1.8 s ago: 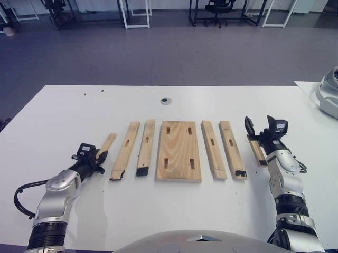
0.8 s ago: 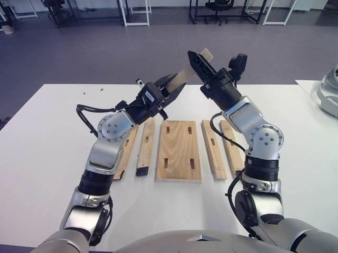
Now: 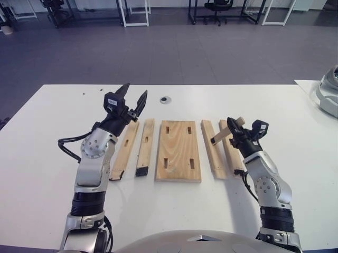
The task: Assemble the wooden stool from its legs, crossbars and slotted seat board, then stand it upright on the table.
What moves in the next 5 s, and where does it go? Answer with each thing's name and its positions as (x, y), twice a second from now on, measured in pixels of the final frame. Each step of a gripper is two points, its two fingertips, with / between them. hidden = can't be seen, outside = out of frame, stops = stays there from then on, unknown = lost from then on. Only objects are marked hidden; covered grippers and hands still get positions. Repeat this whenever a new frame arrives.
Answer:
plain wooden leg: (213, 149) (218, 149) (221, 148) (221, 149) (200, 117) (185, 110) (180, 112) (156, 126) (133, 139) (136, 139) (147, 133)
wooden leg with worn black tape: (233, 150) (238, 149) (240, 149) stops
short wooden crossbar: (228, 131) (225, 131) (224, 131) (224, 132) (212, 106) (203, 103) (201, 108) (178, 122) (157, 134) (161, 137) (175, 143)
left gripper: (129, 83)/(147, 90) (130, 85)/(147, 93) (130, 87)/(147, 94) (131, 87)/(148, 94) (161, 90)/(168, 91) (170, 87)/(175, 85) (169, 90)/(174, 88) (143, 107)/(150, 104) (121, 122)/(128, 120) (125, 123)/(133, 121) (141, 119)/(154, 118)
right gripper: (228, 118)/(234, 120) (222, 119)/(227, 119) (216, 128)/(224, 125) (210, 147)/(226, 141) (196, 121)/(210, 113) (184, 117)/(198, 108) (180, 121)/(195, 111) (192, 142)/(204, 130) (202, 162)/(211, 148) (197, 166)/(205, 151) (195, 167)/(202, 152)

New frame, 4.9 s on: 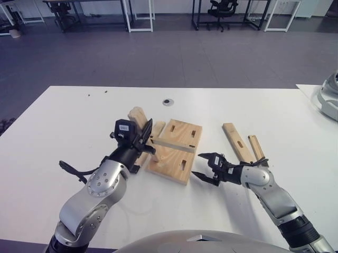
slotted wooden seat board: (176, 151) (182, 149) (187, 151) (187, 151) (187, 151) (187, 151) (187, 151) (187, 151) (191, 152) (196, 151) (196, 150)
plain wooden leg: (146, 134) (153, 132) (162, 139) (162, 139) (162, 139) (162, 139) (162, 139) (162, 139) (171, 143) (186, 149) (187, 146)
wooden leg with black taped tip: (148, 147) (145, 147) (144, 148) (147, 142) (164, 112) (180, 83) (204, 95) (232, 136) (240, 138) (242, 137) (239, 134)
short wooden crossbar: (173, 144) (182, 141) (193, 147) (193, 147) (193, 147) (193, 147) (193, 147) (193, 147) (200, 147) (213, 147) (213, 144)
left gripper: (139, 120)/(152, 119) (137, 96)/(149, 93) (107, 35)/(119, 34) (135, 134)/(155, 143) (149, 111)/(165, 121) (162, 88)/(175, 99) (161, 102)/(174, 116) (150, 140)/(164, 158) (157, 147)/(173, 165) (164, 146)/(180, 164) (166, 143)/(184, 159)
right gripper: (191, 171)/(198, 155) (210, 149)/(221, 137) (227, 131)/(241, 121) (221, 125)/(234, 117) (212, 88)/(224, 84) (204, 50)/(213, 50) (219, 63)/(228, 65) (249, 110)/(258, 112) (250, 109)/(259, 111) (245, 111)/(254, 111) (226, 127)/(239, 122)

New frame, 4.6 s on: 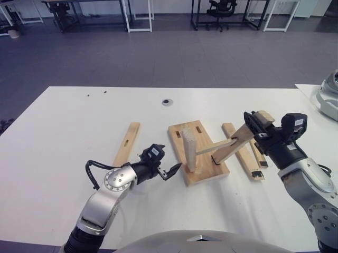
slotted wooden seat board: (197, 151) (195, 149) (195, 141) (192, 150) (190, 159) (192, 158) (190, 154) (184, 147) (183, 146) (190, 149) (197, 152)
plain wooden leg: (190, 150) (187, 145) (183, 133) (194, 150) (199, 165) (180, 136) (180, 102) (208, 103) (216, 104) stops
wooden leg with black taped tip: (242, 137) (238, 133) (233, 127) (190, 131) (155, 133) (156, 130) (152, 126) (170, 101) (176, 96) (176, 100) (175, 105)
short wooden crossbar: (215, 147) (212, 144) (207, 135) (191, 145) (177, 153) (170, 136) (168, 118) (189, 106) (195, 104) (196, 106) (196, 109)
short wooden crossbar: (257, 150) (257, 150) (257, 150) (257, 150) (257, 150) (257, 150) (257, 150) (257, 150) (257, 150) (259, 149) (243, 128)
left gripper: (165, 145)/(182, 163) (167, 142)/(185, 158) (163, 134)/(182, 144) (155, 153)/(169, 170) (149, 166)/(160, 189) (150, 142)/(160, 162) (150, 136)/(157, 157) (148, 118)/(162, 133) (146, 126)/(160, 141) (156, 139)/(167, 158) (167, 122)/(177, 138)
right gripper: (245, 112)/(253, 112) (221, 131)/(236, 125) (209, 132)/(228, 125) (204, 153)/(212, 135) (205, 165)/(204, 140) (224, 153)/(227, 132) (217, 144)/(223, 124) (223, 136)/(236, 119) (240, 143)/(256, 136) (251, 148)/(265, 145) (239, 130)/(249, 126)

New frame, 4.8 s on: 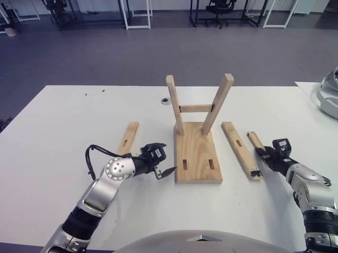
wooden leg with worn black tape: (123, 150) (123, 150) (123, 150) (123, 150) (123, 151) (122, 151) (119, 151) (116, 151) (117, 149) (117, 125) (157, 72)
short wooden crossbar: (260, 148) (218, 98) (178, 60) (143, 91) (112, 129) (113, 132) (113, 132) (110, 134) (110, 132) (103, 111) (130, 60)
left gripper: (166, 145)/(177, 167) (168, 87)/(177, 95) (165, 44)/(172, 41) (132, 79)/(138, 77) (103, 121)/(108, 119) (104, 124)/(110, 121) (106, 124)/(114, 122) (103, 132)/(113, 130) (105, 149)/(122, 152) (104, 135)/(119, 139) (134, 91)/(149, 99)
right gripper: (255, 148)/(266, 147) (214, 104)/(224, 96) (179, 70)/(191, 56) (191, 91)/(204, 75) (213, 112)/(225, 102) (212, 115)/(224, 105) (212, 115)/(224, 105) (213, 114)/(224, 104) (212, 113)/(224, 103) (210, 93)/(223, 86) (196, 33)/(208, 32)

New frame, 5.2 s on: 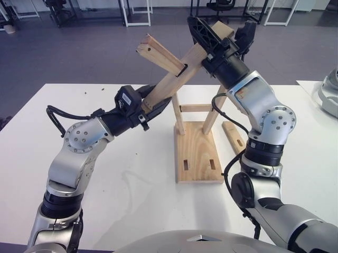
slotted wooden seat board: (197, 152) (197, 152) (203, 149) (207, 146) (206, 145) (205, 145) (204, 144) (205, 144) (205, 144) (200, 147) (196, 149)
plain wooden leg: (218, 104) (218, 104) (220, 101) (222, 98) (219, 97) (217, 97) (217, 96) (218, 95) (218, 95) (211, 97) (206, 98)
wooden leg with black taped tip: (175, 105) (175, 105) (180, 103) (183, 102) (181, 102) (179, 102) (179, 102) (180, 102) (180, 102) (173, 104) (168, 105)
wooden leg with worn black tape: (187, 67) (196, 82) (226, 110) (250, 132) (248, 130) (246, 129) (247, 129) (248, 129) (248, 129) (243, 131) (239, 132)
wooden leg with worn black tape: (242, 150) (242, 150) (242, 150) (242, 150) (241, 150) (240, 150) (240, 150) (241, 150) (241, 149) (241, 143) (210, 64)
short wooden crossbar: (196, 109) (196, 109) (200, 106) (203, 104) (201, 103) (198, 103) (198, 103) (199, 102) (199, 102) (192, 104) (188, 105)
short wooden crossbar: (162, 55) (175, 74) (201, 110) (221, 139) (220, 138) (218, 137) (218, 137) (219, 138) (219, 138) (213, 141) (209, 143)
left gripper: (157, 85)/(172, 98) (169, 93)/(180, 109) (157, 107)/(172, 122) (147, 118)/(166, 132) (146, 117)/(164, 130) (144, 115)/(163, 128) (144, 113)/(163, 126) (144, 111)/(163, 123) (145, 111)/(163, 124) (140, 100)/(160, 114) (145, 37)/(161, 43)
right gripper: (189, 17)/(198, 17) (205, 42)/(215, 43) (229, 78)/(238, 79) (249, 105)/(259, 105) (255, 93)/(269, 92) (260, 81)/(279, 80) (260, 87)/(280, 86) (245, 125)/(261, 124) (234, 150)/(249, 146) (235, 147)/(249, 144) (210, 83)/(228, 67)

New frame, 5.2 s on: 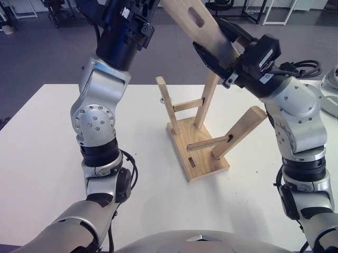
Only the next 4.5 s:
slotted wooden seat board: (196, 149) (196, 149) (195, 148) (185, 146) (178, 144) (175, 144) (172, 144) (171, 144) (174, 144) (176, 143)
plain wooden leg: (206, 98) (206, 98) (206, 98) (204, 99) (203, 100) (201, 100) (200, 100) (199, 100) (201, 100) (203, 99)
wooden leg with black taped tip: (168, 105) (168, 105) (167, 105) (164, 101) (163, 98) (162, 97) (160, 97) (160, 96) (162, 96) (163, 95)
wooden leg with worn black tape: (239, 132) (239, 132) (235, 133) (218, 136) (205, 137) (200, 137) (197, 137) (196, 136) (199, 136) (201, 136)
wooden leg with worn black tape: (189, 14) (177, 25) (136, 52) (133, 125) (131, 134) (134, 131) (138, 129) (141, 128) (144, 128) (146, 128)
short wooden crossbar: (188, 105) (188, 105) (187, 105) (184, 104) (183, 103) (181, 102) (180, 102) (179, 102) (181, 101) (182, 101)
short wooden crossbar: (209, 143) (209, 143) (206, 143) (188, 141) (176, 138) (171, 136) (168, 135) (167, 135) (170, 135) (172, 136)
left gripper: (151, 0)/(164, 0) (147, 0)/(157, 0) (110, 17)/(118, 17) (111, 104)/(117, 102) (114, 116)/(120, 113) (120, 113)/(128, 110) (127, 111)/(136, 109) (134, 109)/(147, 110) (140, 109)/(162, 115) (147, 109)/(176, 120)
right gripper: (193, 42)/(214, 17) (198, 45)/(220, 21) (226, 53)/(251, 30) (208, 143)/(221, 127) (198, 163)/(206, 147) (198, 158)/(206, 142) (200, 151)/(209, 136) (201, 146)/(211, 132) stops

